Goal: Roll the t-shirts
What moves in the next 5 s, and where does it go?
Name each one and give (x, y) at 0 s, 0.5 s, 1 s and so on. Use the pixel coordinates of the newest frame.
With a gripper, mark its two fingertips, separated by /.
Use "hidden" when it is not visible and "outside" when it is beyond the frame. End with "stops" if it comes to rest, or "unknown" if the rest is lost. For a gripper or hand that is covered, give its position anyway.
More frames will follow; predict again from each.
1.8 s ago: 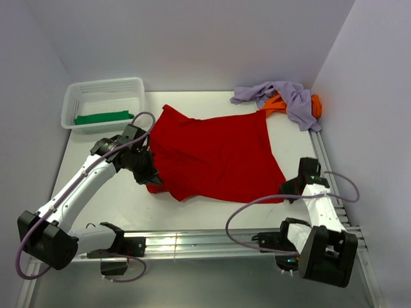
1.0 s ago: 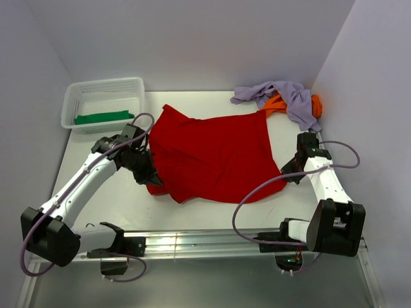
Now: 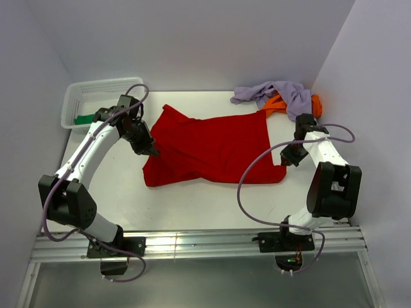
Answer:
robot's left gripper: (158, 154)/(158, 154) (159, 147)/(159, 147) (161, 142)/(161, 142) (162, 143)/(162, 143) (161, 143)/(162, 143) (151, 143)/(165, 137) (143, 169)/(156, 162) (148, 182)/(158, 175) (147, 186)/(155, 180) (150, 179)/(153, 177) (151, 180)/(151, 180)
robot's right gripper: (283, 165)/(283, 165) (284, 157)/(284, 157) (284, 150)/(284, 150) (283, 146)/(283, 146) (277, 140)/(280, 143) (273, 160)/(281, 167) (271, 167)/(277, 173) (272, 167)/(277, 172) (275, 169)/(275, 169) stops

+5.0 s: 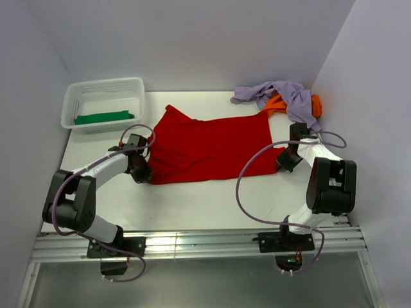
red t-shirt: (212, 148) (203, 138) (199, 138) (188, 124) (187, 131) (190, 145) (191, 148) (196, 113) (207, 137) (206, 160) (208, 164)
robot's left gripper: (149, 180)/(149, 180) (140, 132)/(140, 132) (135, 128)/(135, 128) (130, 95)/(130, 95) (127, 107)/(127, 107) (128, 115)/(128, 115) (129, 113)/(129, 113) (125, 67)/(125, 67) (140, 141)/(140, 141) (146, 185)/(146, 185) (142, 194)/(142, 194)
robot's right gripper: (278, 170)/(278, 170) (263, 142)/(263, 142) (268, 157)/(268, 157) (263, 154)/(263, 154) (259, 133)/(259, 133) (267, 166)/(267, 166) (266, 148)/(266, 148) (276, 84)/(276, 84) (271, 154)/(271, 154) (272, 184)/(272, 184) (276, 188)/(278, 190)

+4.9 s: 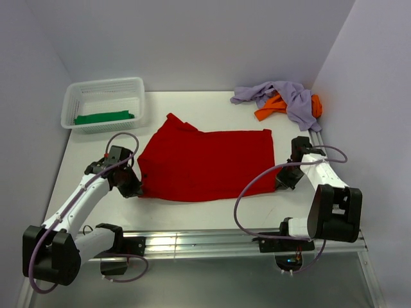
robot's left gripper: (142, 193)/(142, 193) (130, 194)/(147, 183) (145, 168)/(160, 160) (156, 156)/(169, 150) (157, 159)/(170, 154) stops
robot's right gripper: (276, 188)/(276, 188) (280, 180)/(288, 186) (273, 161)/(280, 164) (264, 163)/(270, 165) (264, 165)/(269, 166) (272, 166)/(272, 166) (284, 166)/(284, 166) (271, 160)/(276, 161) (262, 164)/(267, 164) (267, 167)/(268, 167) (279, 168)/(279, 168)

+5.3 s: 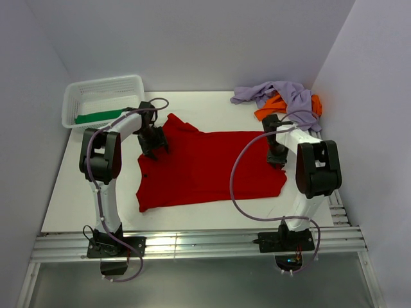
robot's right gripper: (276, 168)/(281, 169) (265, 166)/(270, 166) (264, 167)/(268, 167) (269, 167)/(270, 167) (281, 169)/(281, 169) (291, 161)/(296, 163) (277, 137)/(287, 140) (264, 127)/(274, 127) (267, 128)/(274, 129) (268, 134)/(274, 134) (279, 134)/(282, 134)

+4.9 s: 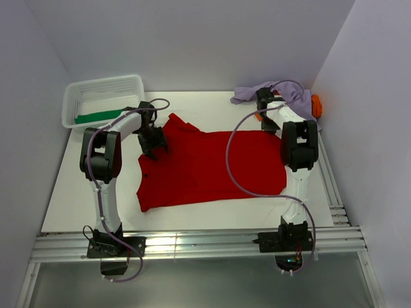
robot's left gripper: (157, 162)/(168, 157) (157, 162)/(168, 157) (157, 160)/(169, 154) (165, 160)/(178, 155) (175, 161)/(189, 158) (147, 158)/(161, 153) (143, 143)/(159, 137) (147, 122)/(162, 116) (161, 119)/(174, 113) (168, 117)/(179, 110) (168, 118)/(177, 112)
robot's right gripper: (275, 134)/(275, 134) (291, 132)/(297, 133) (285, 144)/(293, 149) (275, 170)/(284, 175) (278, 178)/(285, 184) (276, 175)/(283, 181) (280, 150)/(287, 156) (283, 130)/(290, 135) (282, 129)/(288, 134) (282, 131)/(282, 131) (281, 129)/(281, 129)

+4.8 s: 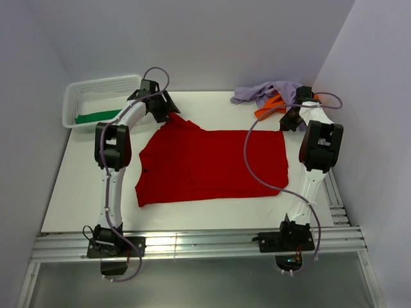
red t-shirt: (210, 164) (210, 164) (210, 164) (210, 163) (209, 161) (209, 162) (210, 164) (209, 168) (209, 171) stops
robot's left gripper: (170, 119)/(179, 112) (168, 117)/(176, 112) (171, 114)/(171, 114) (170, 111)/(170, 111) (167, 101)/(167, 101) (165, 108)/(165, 108) (163, 122)/(163, 122) (159, 128)/(159, 128) (157, 136)/(157, 136) (161, 154)/(161, 154) (158, 173)/(158, 173)
robot's right gripper: (281, 130)/(281, 130) (281, 129)/(281, 129) (280, 129)/(280, 129) (280, 126)/(280, 126) (279, 126)/(279, 126) (280, 128)/(280, 128) (283, 134)/(283, 134) (286, 138)/(286, 138) (287, 143)/(287, 143) (287, 153)/(287, 153) (288, 157)/(288, 157)

